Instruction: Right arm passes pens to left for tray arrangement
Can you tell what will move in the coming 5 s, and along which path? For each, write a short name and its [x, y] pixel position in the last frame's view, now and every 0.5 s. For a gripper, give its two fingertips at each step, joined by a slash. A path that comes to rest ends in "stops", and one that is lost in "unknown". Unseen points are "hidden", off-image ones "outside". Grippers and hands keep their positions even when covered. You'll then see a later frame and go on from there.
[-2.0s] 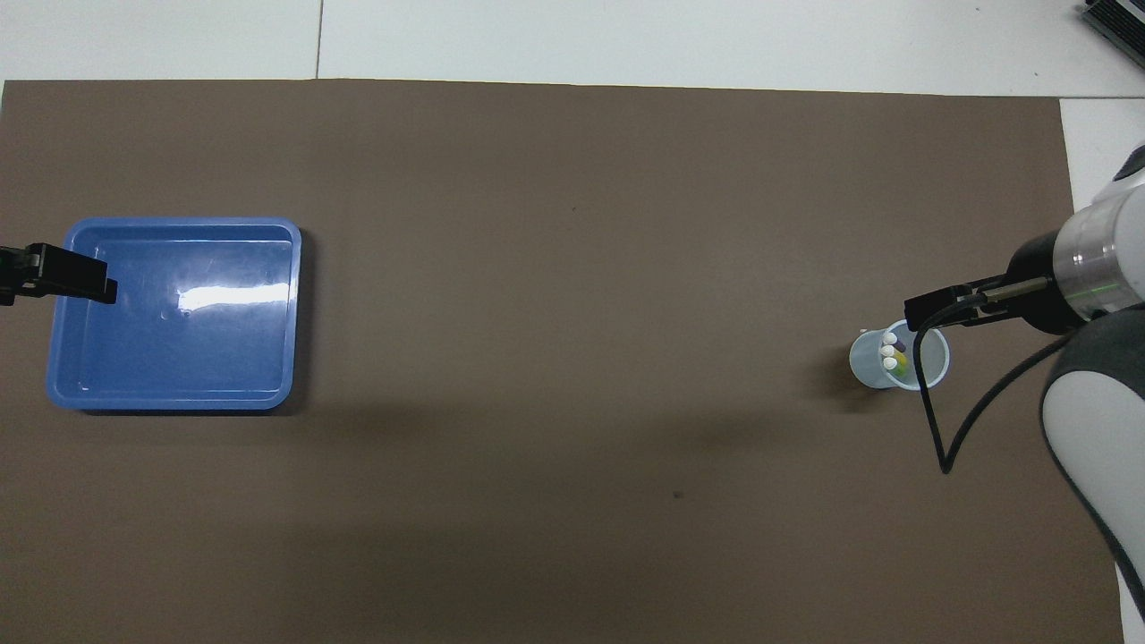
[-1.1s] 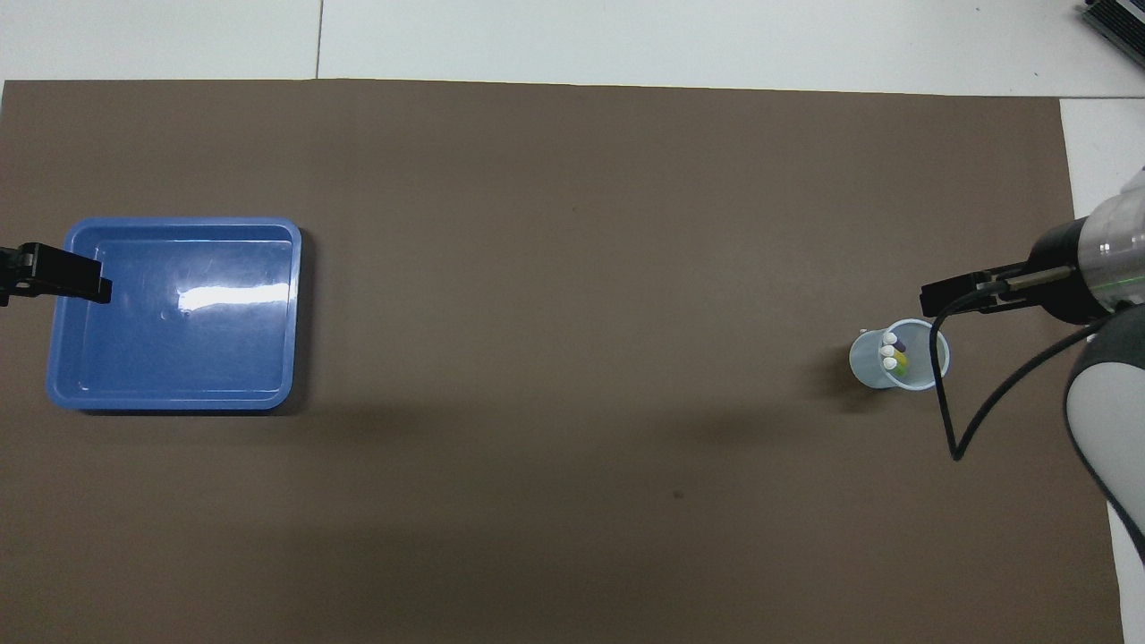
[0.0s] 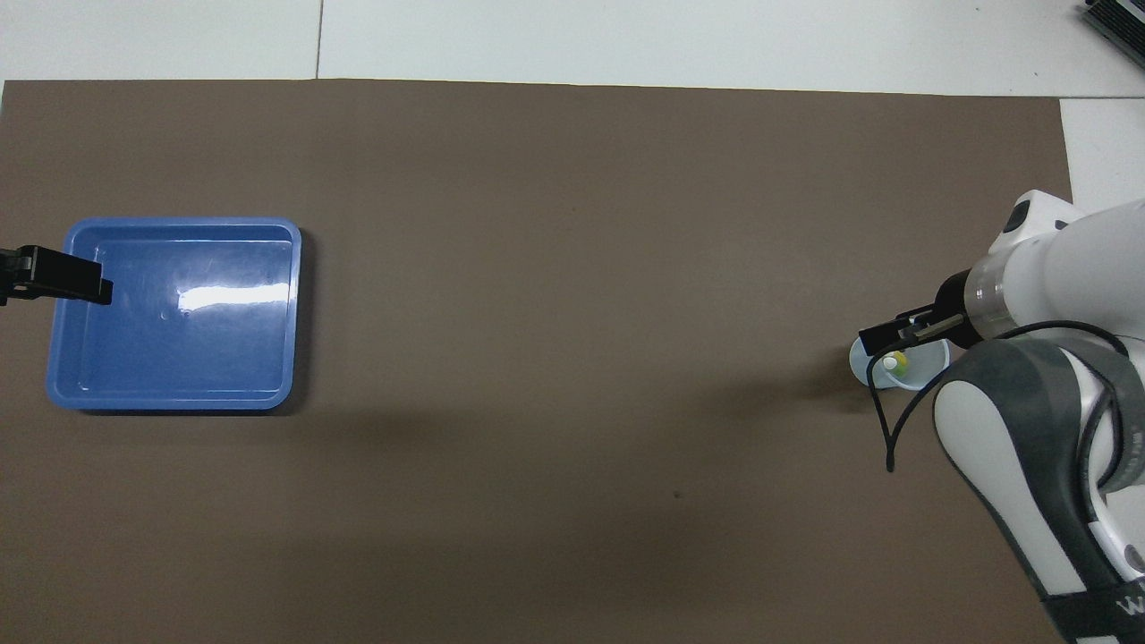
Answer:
green pen: [894, 361] [894, 361] hidden hidden hidden [894, 361] [894, 361] [896, 357] [917, 341] [878, 334] [726, 325]
robot's left gripper: [99, 292]/outside [111, 318]/[15, 318] [167, 338]/[76, 340] [282, 350]/[210, 377] [308, 337]/[256, 392] [356, 316]/[329, 387] [380, 349]/[357, 425] [386, 352]/[363, 428] [389, 357]/[362, 428] [374, 334]/[361, 411] [383, 309]/[387, 391]
robot's right gripper: [940, 316]/[868, 340] [916, 357]/[852, 366] [914, 378]/[850, 380] [906, 371]/[857, 373] [904, 366]/[866, 370] [910, 367]/[881, 370] [909, 361]/[893, 363] [923, 353]/[911, 358] [952, 330]/[939, 337] [878, 323]/[865, 328] [709, 326]/[696, 321]

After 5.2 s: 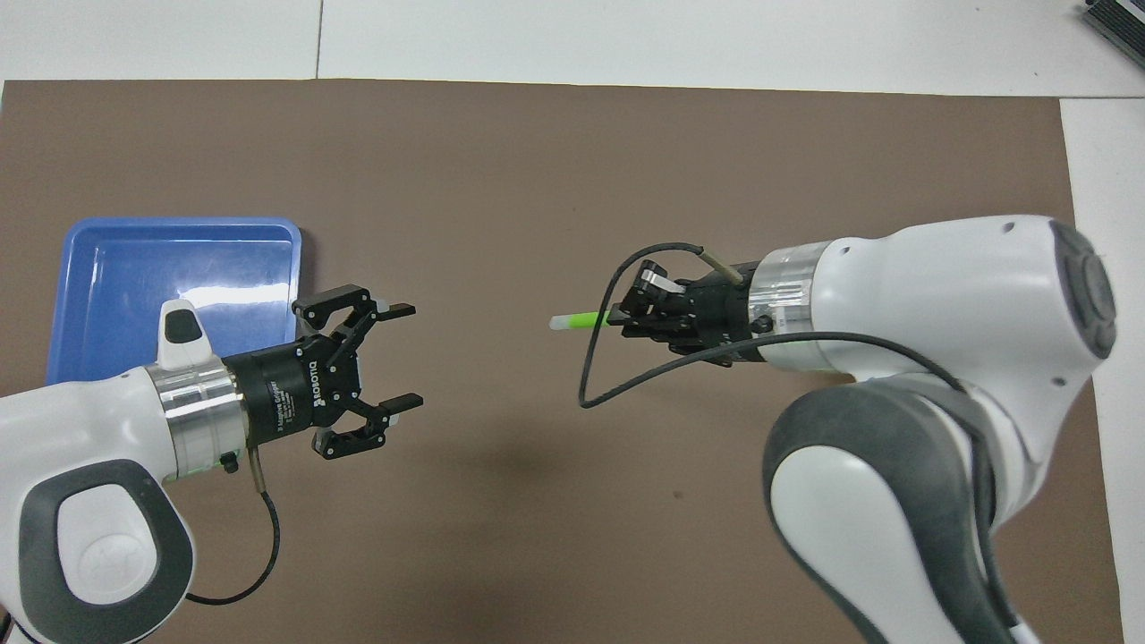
green pen: [608, 320] [510, 323] [497, 328] [488, 339] [485, 347] [485, 351] [469, 375] [373, 414] [280, 437] [188, 428] [189, 403]
robot's left gripper: [406, 307]/[413, 391] [435, 307]/[448, 391] [476, 311]/[494, 392] [485, 316]/[497, 368] [488, 327]/[492, 343] [500, 336]/[503, 351] [505, 359]/[504, 374] [380, 402]/[372, 413] [297, 430]/[284, 436] [199, 424]/[184, 426] [202, 394]/[188, 395]
robot's right gripper: [625, 326]/[614, 317] [521, 336]/[512, 323] [507, 343]/[499, 328] [508, 349]/[500, 336] [510, 359]/[502, 345] [525, 364]/[502, 322] [635, 383]/[573, 337] [793, 380]/[714, 382] [901, 345]/[836, 378] [911, 372]/[857, 391] [909, 361]/[854, 379]

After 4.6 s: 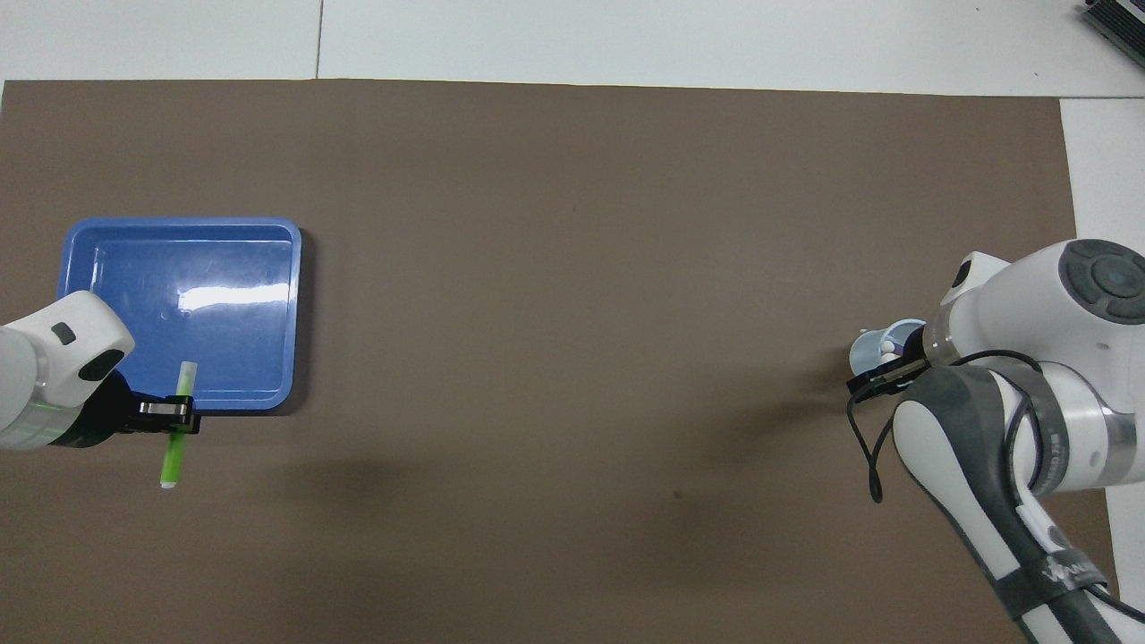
green pen: [177, 426] [192, 398] [212, 369] [236, 343] [248, 329] stops
yellow pen: hidden hidden hidden [900, 363] [919, 362] [932, 351] [831, 347] [691, 347] [572, 339] [517, 325] [481, 327]
robot's left gripper: [191, 423]/[176, 423] [208, 386]/[195, 387] [228, 360]/[215, 361] [248, 337]/[236, 338] [255, 327]/[244, 327] [281, 321]/[231, 323] [284, 295]/[223, 307] [311, 293]/[248, 315] [343, 301]/[285, 350] [367, 284]/[333, 360] [389, 249]/[384, 337]
robot's right gripper: [912, 373]/[859, 392] [909, 359]/[854, 377] [901, 362]/[870, 372] [906, 360]/[893, 365] [940, 353]/[927, 361] [970, 339]/[956, 348] [862, 342]/[848, 347] [684, 348]/[670, 344] [589, 349]/[579, 336] [517, 346]/[510, 330] [494, 345]/[489, 329]

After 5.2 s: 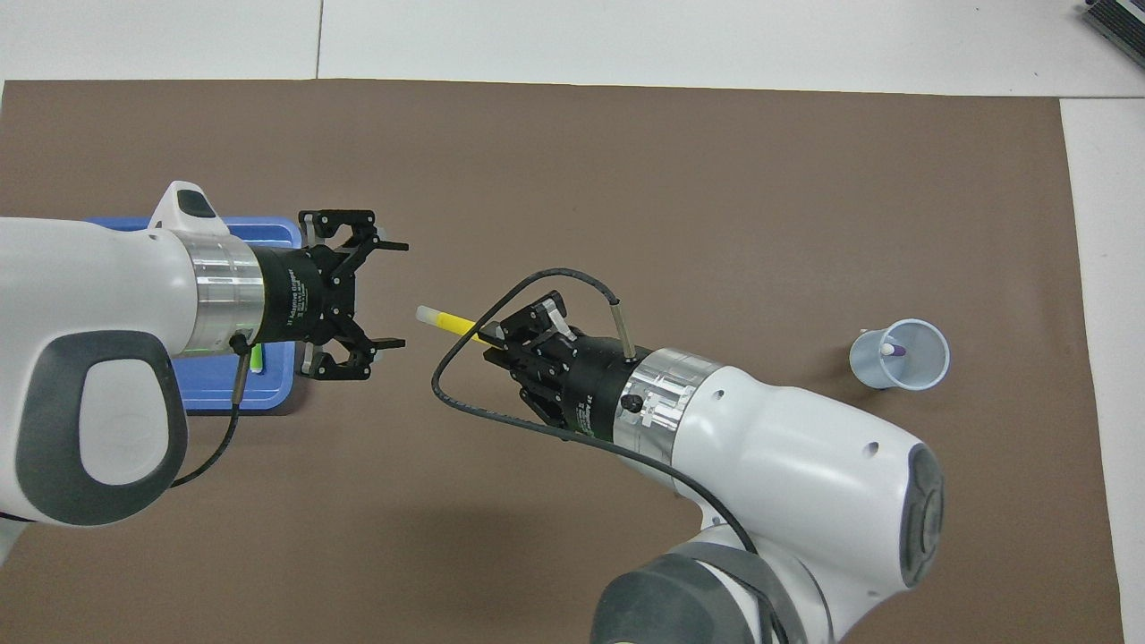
yellow pen: [472, 331] [470, 335] [470, 336] [470, 335] [470, 338] [462, 343] [393, 350] [307, 368] [197, 390] [157, 385] [170, 358]
robot's left gripper: [410, 246]/[409, 334] [455, 260]/[459, 339] [458, 269]/[461, 341] [465, 301]/[465, 337] [464, 323]/[463, 341] [462, 329]/[461, 347] [413, 333]/[409, 350] [328, 345]/[318, 359] [201, 373]/[187, 380] [169, 370]/[154, 372] [182, 347]/[168, 348]
robot's right gripper: [489, 352]/[485, 336] [488, 355]/[483, 339] [488, 355]/[483, 339] [490, 354]/[485, 338] [490, 356]/[485, 340] [514, 396]/[487, 337] [709, 392]/[638, 379] [828, 349]/[776, 401] [888, 318]/[882, 390] [883, 327]/[885, 364] [885, 325]/[886, 362]

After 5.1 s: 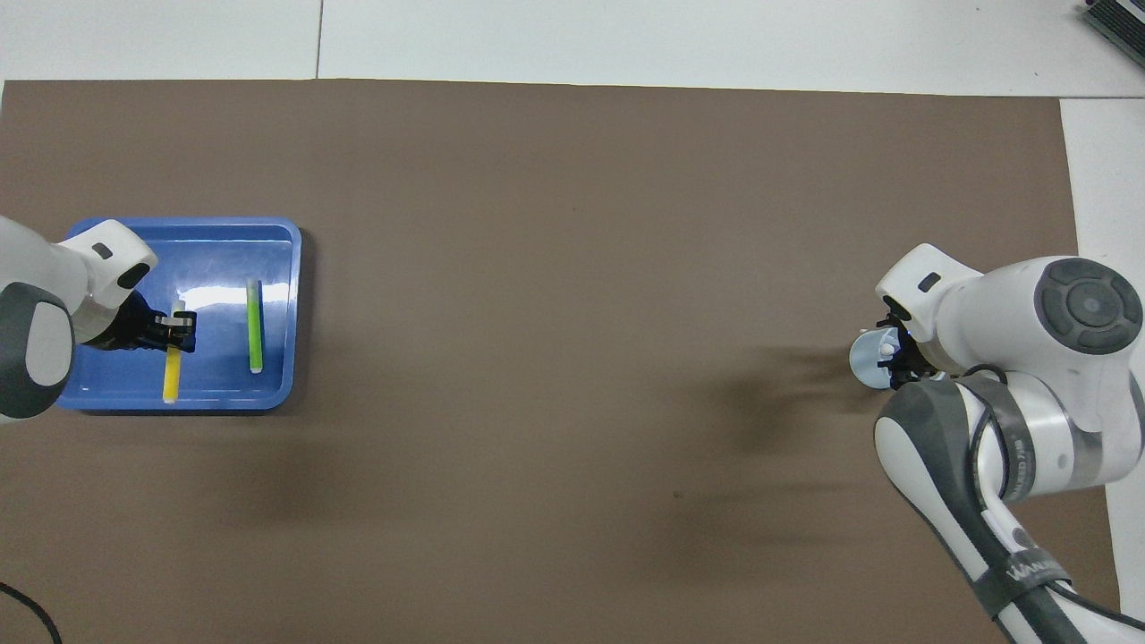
yellow pen: [174, 352] [191, 335] [201, 330] stops
purple pen: [893, 351] [893, 351] [893, 351] [893, 351] [893, 351] [893, 351] [920, 340] [932, 342] [803, 369] [650, 361] [511, 342]
robot's left gripper: [188, 342]/[174, 343] [205, 323]/[192, 324] [209, 318]/[196, 319] [224, 320]/[168, 325] [226, 306]/[163, 313] [229, 294]/[167, 315] [250, 289]/[190, 326] [310, 274]/[261, 336] [320, 290]/[292, 371] [337, 280]/[335, 370] [410, 272]/[420, 364]
robot's right gripper: [885, 326]/[886, 362] [884, 331]/[885, 368] [888, 334]/[889, 370] [890, 334]/[889, 370] [890, 338]/[889, 367] [891, 347]/[890, 360] [923, 333]/[921, 347] [955, 323]/[948, 336] [822, 351]/[810, 355] [691, 346]/[680, 339] [545, 344]/[538, 331]

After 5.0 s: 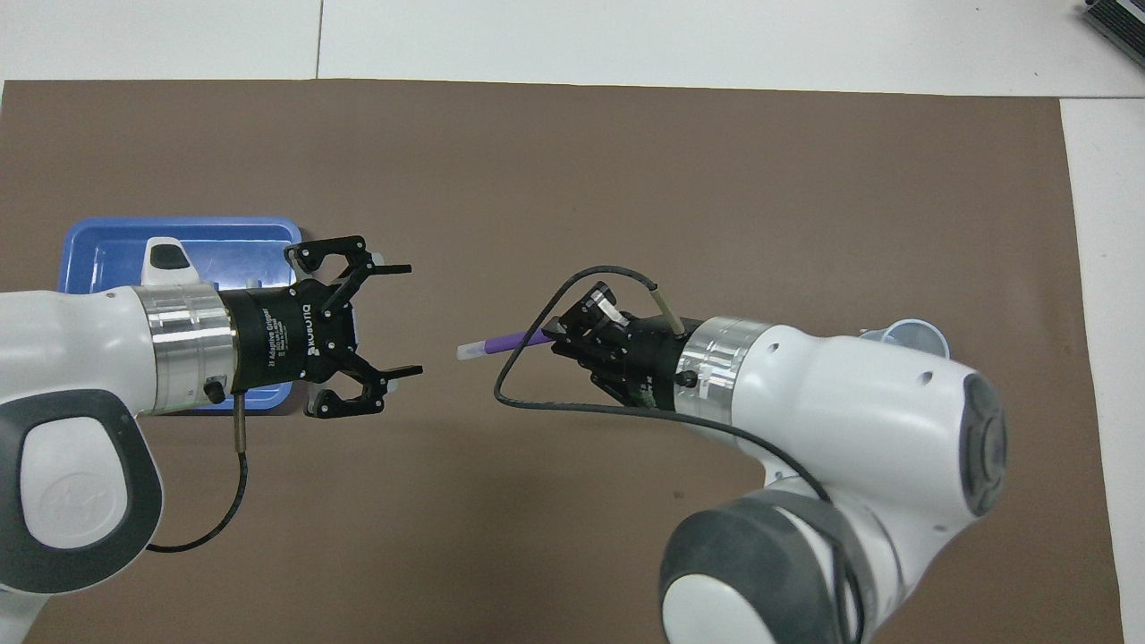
purple pen: [513, 342] [485, 342] [485, 342] [485, 342] [485, 342] [486, 343] [487, 346] [490, 347] [456, 368] [349, 422] [197, 453]
robot's left gripper: [405, 270]/[415, 362] [449, 290]/[458, 380] [487, 319]/[496, 397] [485, 318]/[494, 383] [484, 317]/[494, 369] [485, 314]/[495, 367] [491, 332]/[495, 348] [492, 334]/[496, 350] [474, 347]/[473, 363] [356, 405]/[347, 416] [208, 446]/[195, 451]
robot's right gripper: [553, 342]/[546, 329] [530, 348]/[524, 334] [531, 349]/[526, 335] [532, 350]/[526, 336] [532, 350]/[526, 336] [532, 350]/[527, 336] [534, 351]/[528, 337] [542, 360]/[528, 323] [627, 406]/[569, 359] [728, 405]/[656, 391] [852, 369]/[779, 386]

